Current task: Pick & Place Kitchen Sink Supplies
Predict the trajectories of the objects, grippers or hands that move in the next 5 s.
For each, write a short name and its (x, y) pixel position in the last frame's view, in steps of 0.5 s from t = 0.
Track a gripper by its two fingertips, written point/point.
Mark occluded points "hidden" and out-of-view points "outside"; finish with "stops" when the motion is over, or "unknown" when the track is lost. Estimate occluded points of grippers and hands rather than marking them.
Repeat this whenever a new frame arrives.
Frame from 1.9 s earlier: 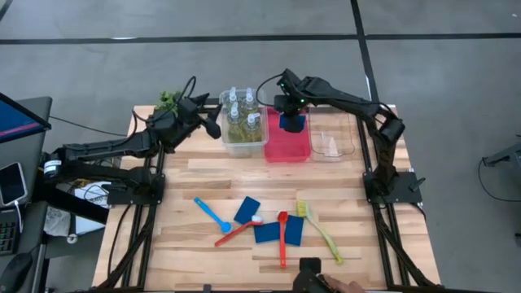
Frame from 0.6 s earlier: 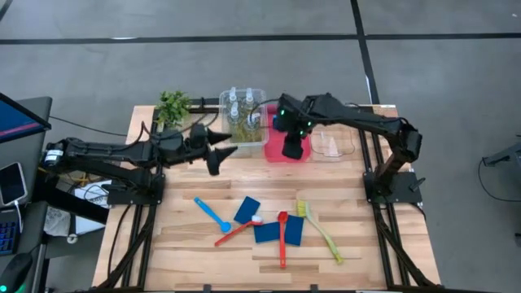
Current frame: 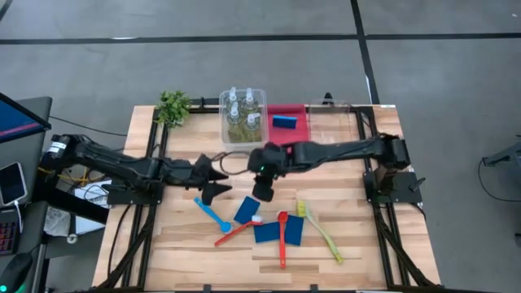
blue sponge: (247, 211) (247, 211) (245, 214) (245, 215) (244, 215) (244, 215) (258, 198) (278, 163) (290, 139) stops
left gripper: (229, 177)/(233, 187) (226, 190)/(228, 201) (226, 191)/(228, 202) (226, 190)/(228, 201) (226, 190)/(229, 200) (226, 190)/(229, 200) (226, 188)/(229, 199) (226, 182)/(230, 192) (224, 173)/(229, 183) stops
right gripper: (265, 188)/(269, 169) (251, 214)/(255, 198) (248, 218)/(253, 202) (247, 219)/(251, 205) (247, 220)/(249, 208) (247, 218)/(248, 210) (261, 202)/(262, 193) (282, 167)/(281, 158) (293, 144)/(292, 135) (292, 145)/(292, 134) (288, 154)/(289, 138)

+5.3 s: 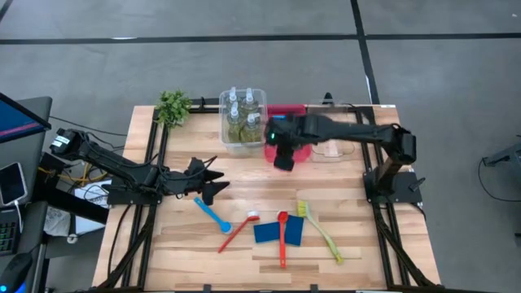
blue sponge: (268, 232) (268, 232) (268, 232) (264, 228) (260, 224) (256, 221) (264, 190) (272, 159) (279, 128) stops
left gripper: (225, 174)/(230, 183) (225, 182)/(230, 193) (224, 193)/(226, 204) (222, 197)/(224, 208) (221, 200)/(223, 212) (219, 204)/(221, 216) (219, 192)/(222, 203) (218, 180)/(224, 189) (218, 168)/(225, 176) (218, 168)/(226, 176) (219, 171)/(226, 180)
right gripper: (286, 159)/(287, 141) (278, 211)/(278, 192) (272, 237)/(270, 216) (269, 233)/(268, 216) (267, 229)/(266, 216) (265, 225)/(264, 216) (270, 194)/(271, 185) (275, 163)/(277, 155) (281, 132)/(284, 125) (282, 138)/(290, 124) (296, 172)/(300, 154)

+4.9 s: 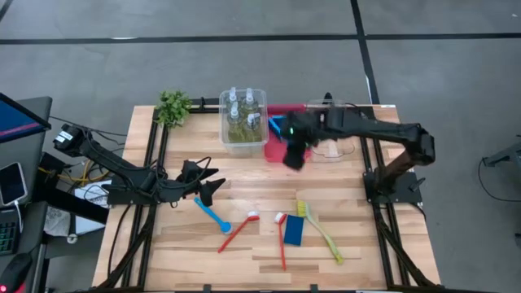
blue sponge: (293, 230) (293, 230) (293, 230) (293, 229) (291, 219) (288, 203) (288, 181) (295, 150) (295, 141) stops
left gripper: (219, 170)/(226, 179) (221, 175)/(227, 185) (223, 183)/(227, 193) (223, 188)/(226, 199) (222, 190)/(225, 201) (222, 190)/(225, 201) (221, 184)/(225, 194) (218, 169)/(225, 176) (217, 154)/(225, 160) (219, 152)/(227, 157) (224, 160)/(231, 167)
right gripper: (296, 157)/(300, 140) (296, 230)/(296, 211) (291, 242)/(293, 222) (291, 241)/(292, 228) (291, 229)/(292, 220) (291, 213)/(292, 204) (293, 190)/(293, 181) (296, 155)/(296, 146) (296, 146)/(296, 135) (298, 150)/(299, 134) (300, 160)/(306, 146)

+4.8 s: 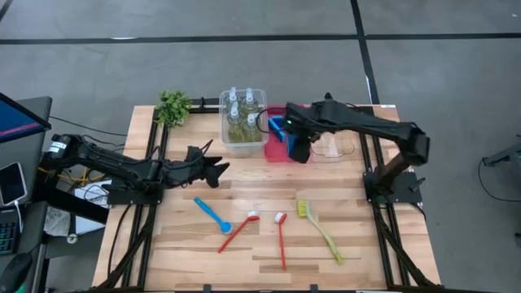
left gripper: (223, 158)/(230, 164) (224, 164)/(231, 171) (225, 169)/(231, 179) stops
right gripper: (300, 151)/(304, 133) (301, 175)/(310, 164) (303, 199)/(317, 194) (299, 219)/(314, 211) (300, 222)/(315, 213) (304, 220)/(319, 212) (309, 217)/(323, 211) (308, 221)/(321, 214) (307, 223)/(320, 217) (306, 225)/(319, 218) (308, 225)/(317, 220)

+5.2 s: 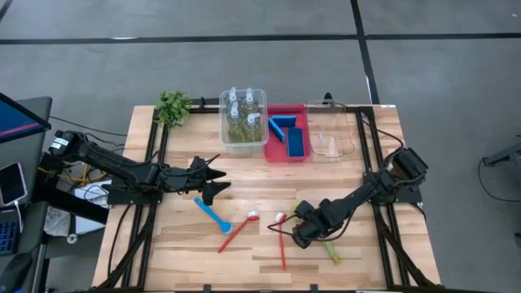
yellow-green dish brush: (317, 231) (309, 223) (305, 179) (328, 113) (331, 113) (328, 120) (325, 125) stops
left gripper: (226, 173)/(231, 183) (226, 173)/(231, 183) (226, 173)/(231, 182) (225, 170)/(231, 179) (224, 166)/(230, 174) (224, 166)/(230, 174) (224, 166)/(230, 174) (226, 183)/(228, 194) (225, 196)/(227, 208) (224, 207)/(227, 218) (229, 203)/(233, 212)
right gripper: (309, 225)/(315, 221) (304, 217)/(310, 214) (302, 175)/(308, 173) (325, 112)/(331, 112) (328, 112)/(335, 110) (322, 118)/(328, 115) (318, 124)/(333, 115) (314, 131)/(328, 122) (306, 163)/(320, 156) (295, 210)/(309, 208) (283, 231)/(297, 229)

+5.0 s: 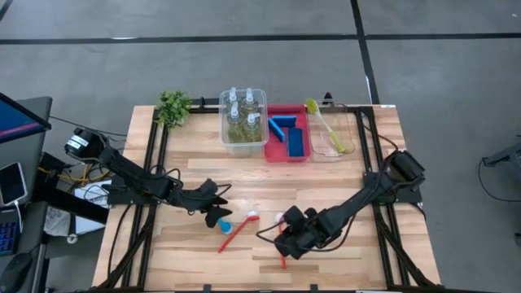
red dish brush: (282, 238) (282, 238) (284, 237) (282, 232) (276, 213) (279, 181) (315, 122) (330, 100) (332, 108) (332, 120) (333, 122)
left gripper: (229, 203)/(233, 212) (230, 203)/(234, 212) (228, 207)/(232, 216) (225, 212)/(229, 222) (227, 209)/(230, 221) (228, 210)/(230, 221) (234, 184)/(237, 193) (233, 164)/(239, 173) (233, 161)/(239, 169) stops
right gripper: (283, 231)/(297, 229) (278, 236)/(291, 232) (282, 234)/(288, 231) (280, 232)/(285, 229) (274, 213)/(280, 211) (278, 182)/(283, 180) (313, 123)/(319, 120) (327, 101)/(332, 98) (329, 109)/(334, 106) (330, 120)/(335, 118) (330, 123)/(336, 120)

